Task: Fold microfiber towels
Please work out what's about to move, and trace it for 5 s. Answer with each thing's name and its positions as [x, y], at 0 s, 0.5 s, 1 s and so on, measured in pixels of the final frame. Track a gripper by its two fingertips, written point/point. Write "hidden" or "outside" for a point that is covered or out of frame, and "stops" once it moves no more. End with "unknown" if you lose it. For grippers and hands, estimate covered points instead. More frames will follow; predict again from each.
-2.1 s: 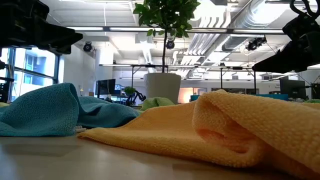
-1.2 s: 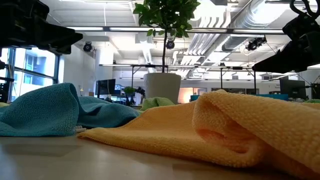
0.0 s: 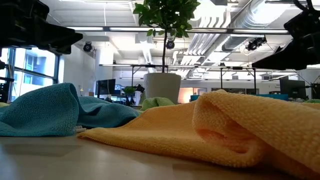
orange towel: [233, 131] [233, 131] [233, 131] [233, 131] [233, 131] [233, 131] [233, 131] [233, 130] [234, 130] [235, 130] [254, 129]
robot's right gripper: [254, 63]/[251, 64] [251, 35]/[248, 38] [243, 15]/[242, 20] [219, 14]/[219, 19] [201, 27]/[199, 36] [179, 40]/[178, 50] [164, 61]/[163, 75] [209, 92]/[208, 103] [208, 95]/[207, 103] [187, 117]/[186, 120] [200, 129]/[198, 129]

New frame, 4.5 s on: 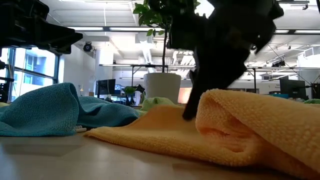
orange towel: [235, 130] [254, 129] [273, 128] [304, 127] stops
robot's left gripper: [82, 32]/[76, 28] [82, 32]/[76, 28] [82, 32]/[76, 28] [82, 32]/[76, 28] [82, 32]/[76, 28] [82, 32]/[76, 28] [82, 32]/[76, 28] [82, 15]/[75, 7] [79, 5]/outside [93, 17]/[87, 8] [105, 53]/[100, 45]
robot's right gripper: [187, 117]/[186, 120] [200, 129]/[198, 129] [276, 146]/[268, 142] outside outside [238, 69]/[237, 64] [225, 66]/[226, 61] [206, 65]/[208, 68] [187, 81]/[189, 83] [166, 88]/[169, 89] [165, 89]/[168, 91]

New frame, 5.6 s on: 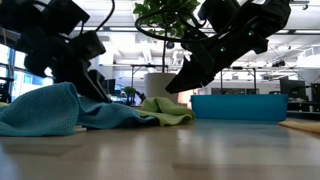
blue towel: [65, 113] [59, 114] [46, 111] stops
green towel: [164, 112] [162, 112] [150, 112] [147, 112] [147, 112] [146, 113] [141, 113] [138, 112] [140, 106] [133, 96] [128, 90]
yellow towel: [45, 110] [45, 110] [55, 108] [53, 106] [50, 105] stops
robot's left gripper: [108, 101]/[103, 99] [86, 123]/[77, 124] [60, 117]/[51, 120] [57, 105]/[52, 108] [83, 80]/[80, 80] [99, 68]/[97, 66] [99, 68]/[97, 65] [103, 64]/[101, 61] [108, 59]/[106, 55] [113, 55]/[114, 52] [116, 51]/[119, 48]
robot's right gripper: [166, 90]/[169, 92] [171, 97]/[173, 98] [172, 98]/[174, 98] [168, 93]/[171, 95] [166, 91]/[173, 96] [160, 98]/[168, 104] [147, 96]/[154, 101] [150, 100]/[150, 100] [137, 76]/[137, 76] [125, 49]/[125, 49] [124, 36]/[124, 36]

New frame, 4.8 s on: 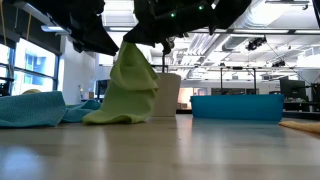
green towel: [129, 90] [128, 89] [128, 90] [128, 90] [126, 94] [122, 98] [119, 102] [114, 103] stops
robot's left gripper: [116, 51]/[119, 48] [117, 61]/[119, 59] [125, 66]/[126, 66] [125, 66]/[128, 65] [128, 67]/[131, 66] [129, 63]/[129, 62] [101, 68]/[101, 68] [93, 73]/[93, 73] stops
robot's right gripper: [125, 39]/[125, 39] [128, 38]/[128, 38] [130, 40]/[130, 40] [131, 41]/[131, 41] [132, 42]/[132, 42] [128, 41]/[129, 41] [147, 91]/[150, 91] [143, 89]/[147, 87] [134, 95]/[138, 92] [126, 89]/[130, 86] [128, 95]/[132, 90]

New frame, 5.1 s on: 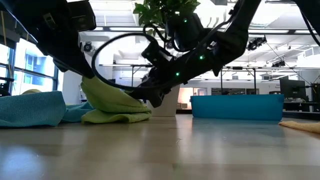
green towel: [113, 103] [113, 103] [113, 103] [134, 89] [148, 77] [156, 68] [161, 64] [161, 59] [164, 59] [165, 56] [168, 73]
robot's left gripper: [94, 73]/[94, 73] [94, 73]/[94, 73] [93, 75]/[93, 75] [109, 37]/[109, 37] [117, 5]/[117, 5] [114, 15]/[114, 15] [127, 19]/[127, 19] [130, 3]/[130, 3] outside [131, 1]/[131, 1] [125, 32]/[125, 32]
robot's right gripper: [130, 96]/[134, 92] [132, 101]/[135, 98] [137, 100]/[137, 100] [161, 63]/[161, 63] [180, 23]/[180, 23] [185, 15]/[185, 15] [198, 13]/[198, 13] [202, 8]/[202, 8] [207, 9]/[207, 9] [211, 18]/[211, 18] [221, 38]/[221, 38]

